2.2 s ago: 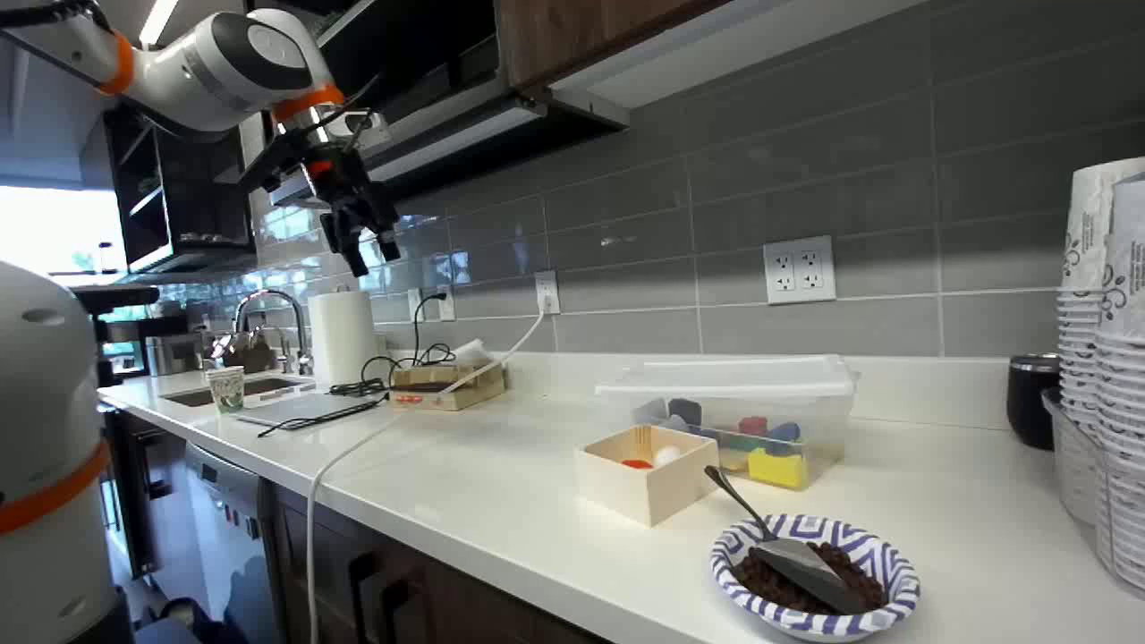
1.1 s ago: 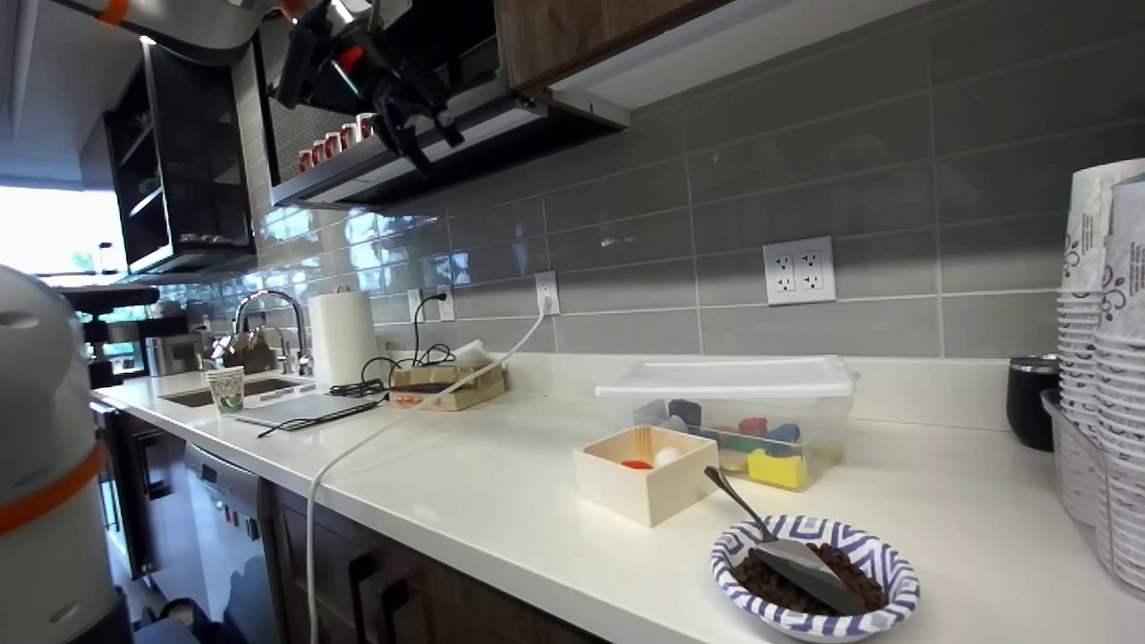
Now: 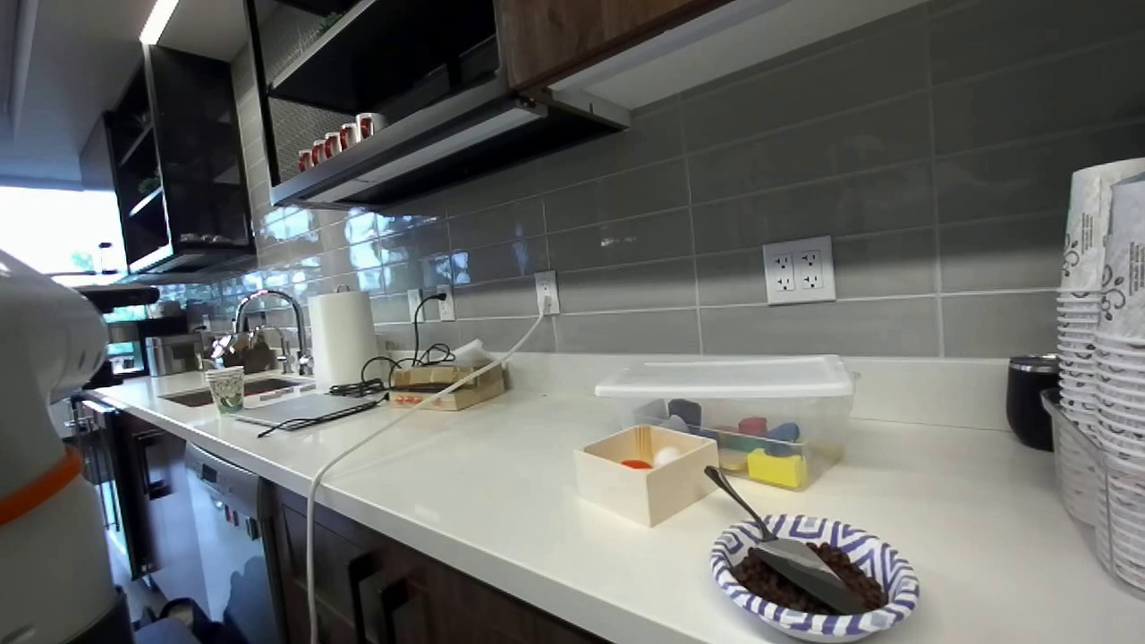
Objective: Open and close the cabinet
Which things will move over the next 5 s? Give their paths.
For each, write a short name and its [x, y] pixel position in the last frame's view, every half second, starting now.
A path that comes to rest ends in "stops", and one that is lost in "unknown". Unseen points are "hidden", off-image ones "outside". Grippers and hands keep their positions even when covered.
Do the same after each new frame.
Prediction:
brown wooden cabinet door: [572, 29] [572, 29] [572, 29] [572, 29] [572, 29] [572, 29] [572, 29] [572, 29] [569, 29] [555, 29] [533, 31]

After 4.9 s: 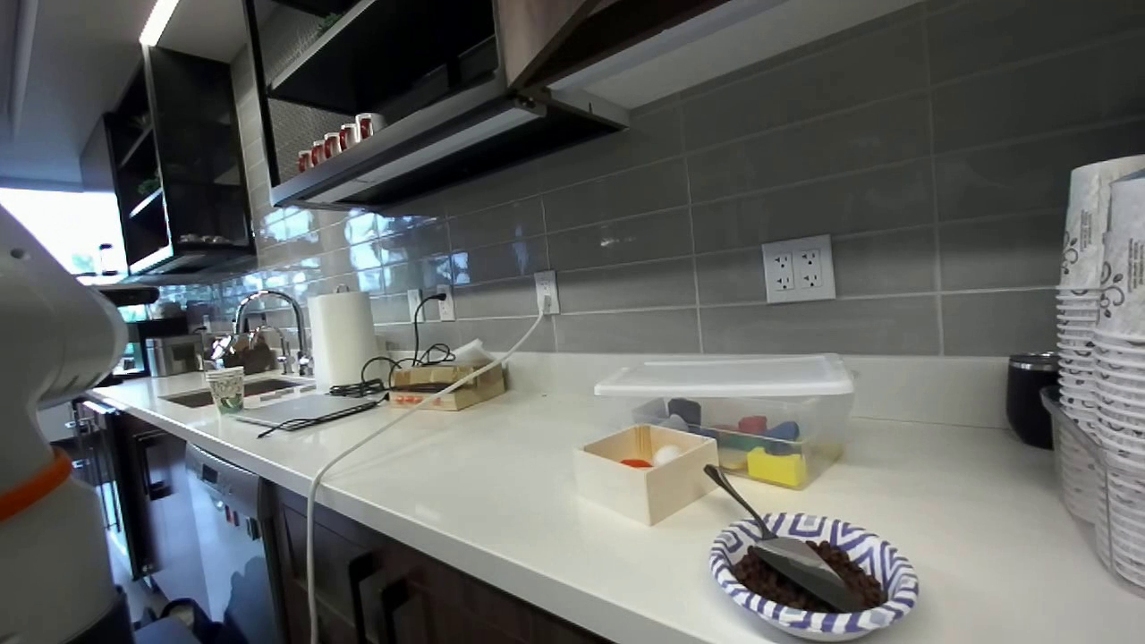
brown wooden cabinet door: [535, 30] [523, 32] [516, 35] [511, 38] [508, 39] [508, 39] [511, 38] [516, 35] [523, 33] [531, 31] [543, 30]

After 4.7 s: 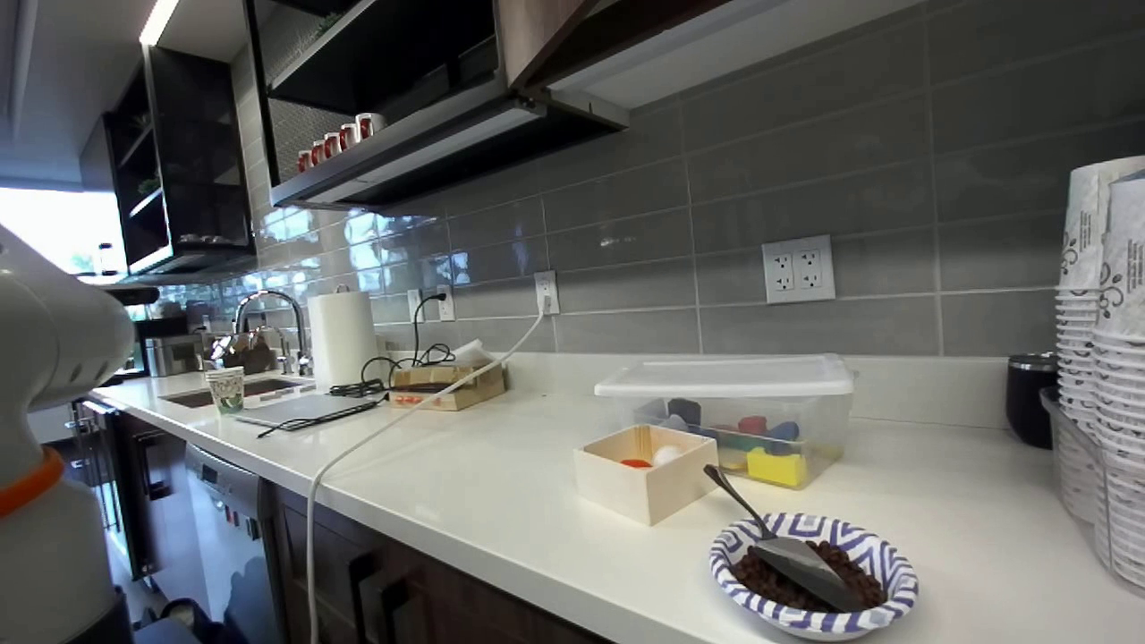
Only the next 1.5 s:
brown wooden cabinet door: [535, 30] [550, 29] [567, 29] [572, 29]

